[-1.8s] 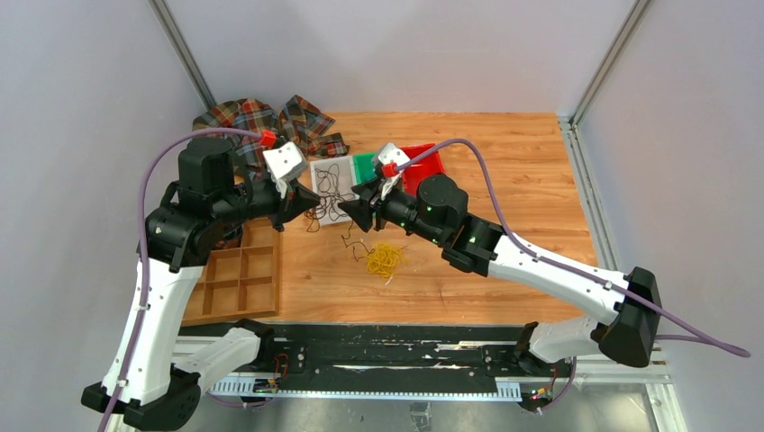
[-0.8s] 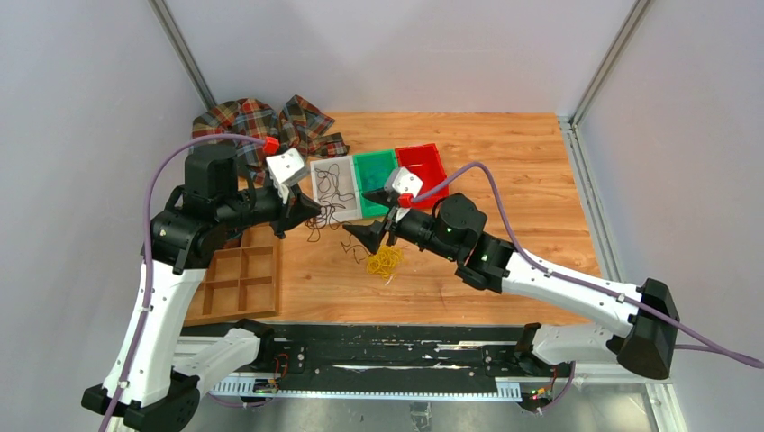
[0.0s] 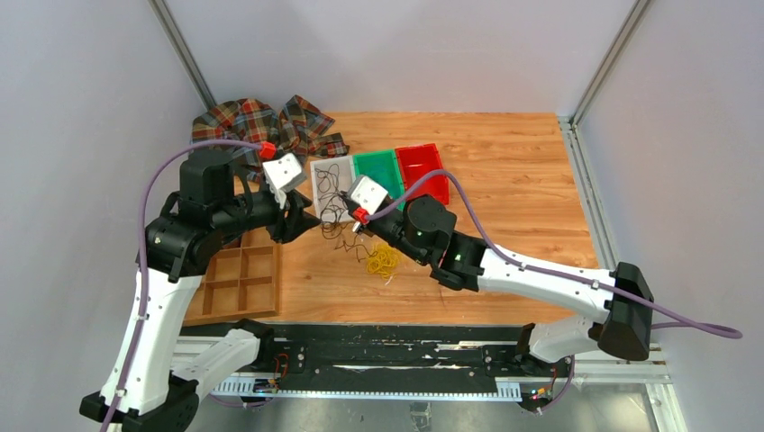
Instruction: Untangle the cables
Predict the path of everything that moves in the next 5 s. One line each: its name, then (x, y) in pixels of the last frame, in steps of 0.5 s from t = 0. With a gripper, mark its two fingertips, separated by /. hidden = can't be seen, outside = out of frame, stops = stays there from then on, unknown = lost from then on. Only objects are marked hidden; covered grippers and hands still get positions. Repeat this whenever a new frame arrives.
thin dark cable: (334, 222) (332, 232) (328, 234) (321, 226) (318, 222) (317, 224) (313, 224) (318, 215) (317, 213) (312, 218) (306, 219)
robot's left gripper: (312, 204)/(321, 220) (322, 200)/(330, 216) (331, 211)/(331, 211) (318, 196)/(318, 196) (320, 194)/(320, 194) (319, 193)/(319, 193) (319, 194)/(319, 194) (305, 180)/(305, 180) (286, 152)/(286, 152) (298, 182)/(298, 182) (281, 162)/(281, 162)
robot's right gripper: (338, 194)/(339, 193) (337, 208)/(337, 207) (332, 211)/(333, 210) (350, 225)/(366, 199) (328, 214)/(348, 186) (321, 205)/(341, 177) (310, 198)/(332, 176) (324, 216)/(345, 198) (345, 218)/(360, 205) (350, 191)/(352, 189) (334, 244)/(341, 233)

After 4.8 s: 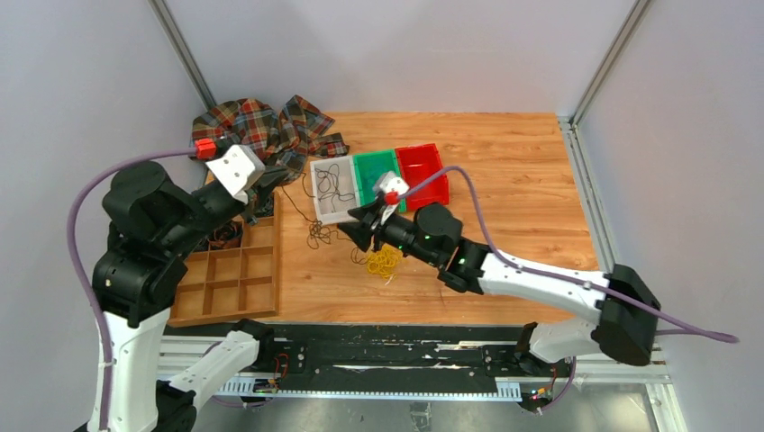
yellow cable bundle: (383, 261) (381, 267) (384, 276) (387, 284) stops
thin dark cable: (309, 221) (304, 217) (304, 217) (304, 217) (304, 216) (304, 216) (304, 216) (307, 211) (319, 213) (328, 227) (320, 227)
robot's left gripper: (289, 169)/(289, 169) (271, 147)/(271, 147) (258, 122)/(258, 122) (279, 136)/(279, 136) (283, 138)/(283, 138) (283, 143)/(283, 143) (282, 143)/(282, 143) (278, 148)/(278, 148) (276, 175)/(276, 176) (296, 184)/(316, 218) (314, 215)/(322, 236)
robot's right gripper: (337, 224)/(346, 212) (340, 238)/(342, 236) (377, 229)/(378, 229) (380, 223)/(385, 219) (324, 243)/(337, 222) (324, 236)/(338, 216) (320, 238)/(332, 218) (322, 215)/(323, 214) (348, 198)/(348, 197) (338, 205)/(338, 204) (330, 210)/(331, 209)

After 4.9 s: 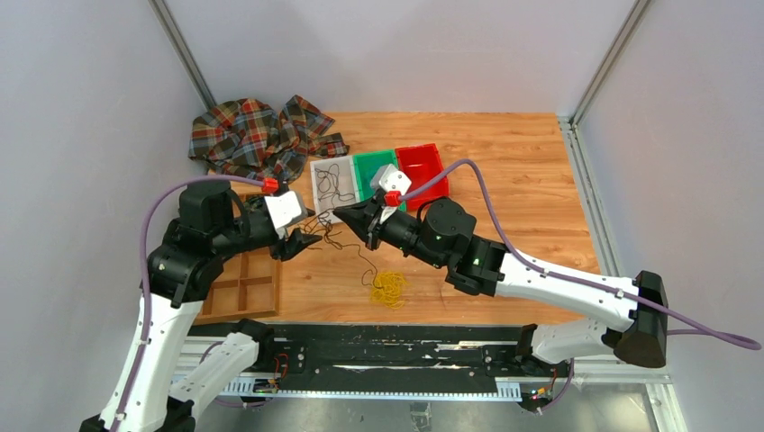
thin dark cable: (321, 228) (318, 223) (314, 218) (322, 207) (319, 200) (326, 204) (342, 222) (318, 256) (313, 250) (314, 234) (315, 240)
thin dark cable: (347, 249) (345, 249) (341, 246) (345, 242) (348, 234) (357, 228) (368, 238) (344, 255) stops
robot's left gripper: (315, 214)/(323, 236) (313, 227)/(313, 227) (315, 220)/(316, 220) (318, 207)/(318, 207) (316, 207)/(316, 207) (306, 204)/(306, 204) (301, 194)/(321, 227) (323, 203)/(331, 224) (328, 227)/(328, 229) (322, 212)/(322, 212) (322, 214)/(322, 214)
robot's right gripper: (333, 211)/(334, 210) (326, 215)/(327, 214) (335, 237)/(347, 217) (330, 237)/(343, 215) (335, 206)/(336, 205) (366, 190)/(367, 189) (362, 191)/(363, 190) (332, 218)/(333, 217) (325, 227)/(325, 226) (337, 237)/(345, 216) (337, 217)/(349, 195)

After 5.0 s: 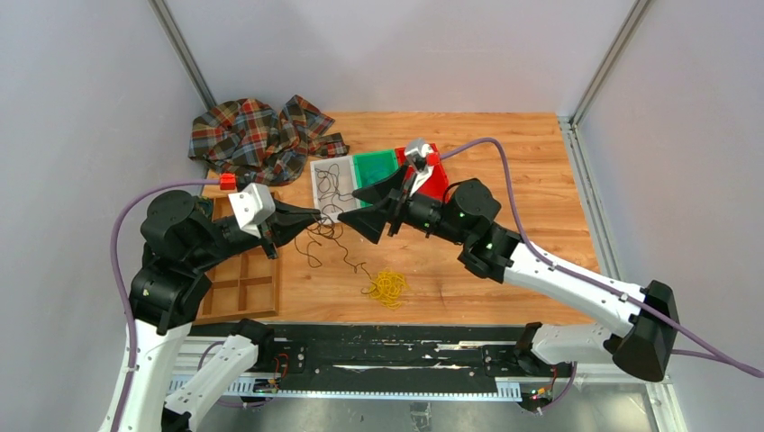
thin dark cable: (315, 240) (308, 243) (311, 230) (285, 185) (317, 172) (385, 141) (394, 136) (353, 154) (347, 168) (342, 181) (338, 192)
thin dark cable: (343, 252) (343, 261) (343, 271) (346, 274) (353, 272) stops
robot's left gripper: (322, 214)/(322, 214) (321, 211)/(321, 211) (307, 199)/(307, 199) (275, 156)/(275, 156) (318, 146)/(318, 146) (390, 126)/(390, 126) (389, 120)/(389, 120) (356, 147)/(356, 147) (339, 173)/(339, 173) (322, 163)/(333, 174) (321, 161)/(336, 187)
robot's right gripper: (338, 216)/(351, 194) (309, 225)/(327, 201) (315, 239)/(334, 217) (328, 258)/(347, 239) (341, 211)/(364, 189) (455, 193)/(485, 196) (465, 185)/(495, 191) (456, 187)/(484, 192) (453, 186)/(482, 190) (446, 182)/(477, 184) (437, 180)/(469, 179)

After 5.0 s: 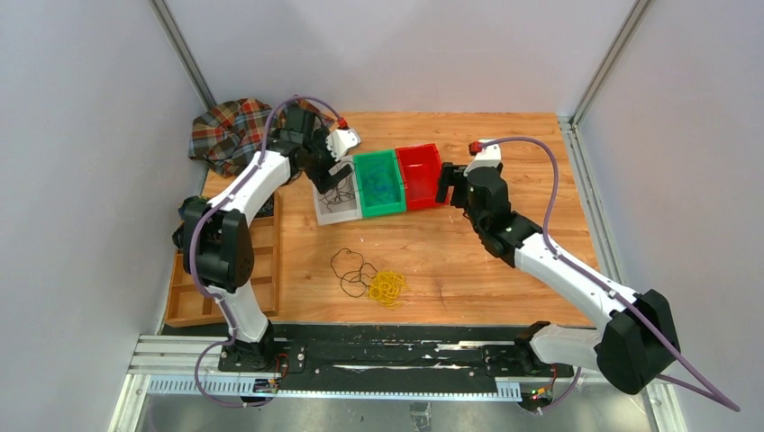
yellow cable bundle: (387, 288) (387, 288) (387, 288) (382, 282) (370, 269) (360, 257) (363, 256) (385, 269) (401, 274) (408, 277) (409, 276)
thin dark cable: (353, 272) (353, 272) (353, 272) (350, 248) (345, 208) (340, 174) (338, 165) (328, 137) (335, 162) (338, 174) (335, 172)
robot's left gripper: (321, 159)/(336, 185) (350, 216)/(352, 245) (356, 243)/(355, 261) (353, 210)/(353, 210) (338, 153)/(338, 153) (337, 136)/(337, 136) (333, 128)/(333, 128) (299, 84)/(299, 84) (336, 124)/(336, 124) (339, 135)/(339, 135) (334, 128)/(334, 128)
robot's right gripper: (439, 179)/(471, 179) (426, 196)/(455, 192) (433, 199)/(458, 195) (424, 195)/(451, 190) (366, 196)/(393, 180) (337, 216)/(360, 199) (334, 239)/(352, 226) (382, 259)/(390, 254) (397, 244)/(411, 237) (403, 248)/(423, 238) (410, 247)/(431, 238)

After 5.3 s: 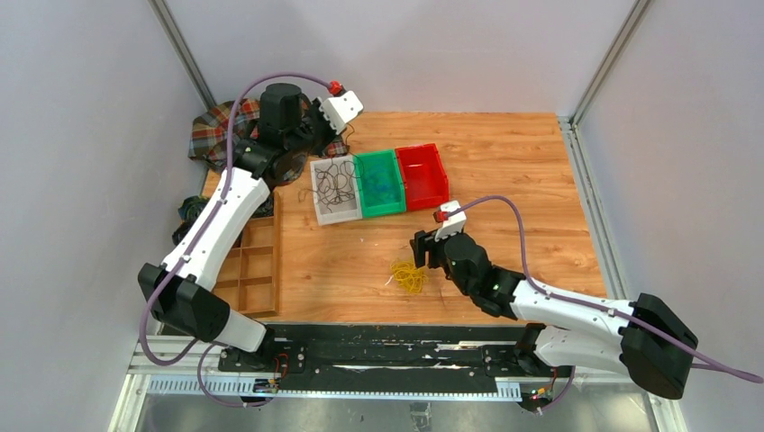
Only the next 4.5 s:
thin dark cable: (334, 171) (338, 171) (337, 179) (336, 185) stops
robot's left gripper: (339, 127)/(339, 127) (342, 131)/(342, 131) (335, 137)/(335, 137) (324, 152)/(324, 152) (337, 170)/(337, 170) (335, 171)/(343, 187) (330, 141)/(346, 170) (302, 152)/(328, 175) (283, 157)/(315, 176) (278, 173)/(310, 192)
robot's right gripper: (412, 239)/(435, 231) (415, 236)/(440, 228) (417, 236)/(441, 228) (418, 234)/(443, 227) (424, 230)/(449, 224) (431, 222)/(456, 217) (437, 187)/(466, 185) (439, 180)/(463, 177) (445, 190)/(455, 189) (440, 199)/(458, 197)

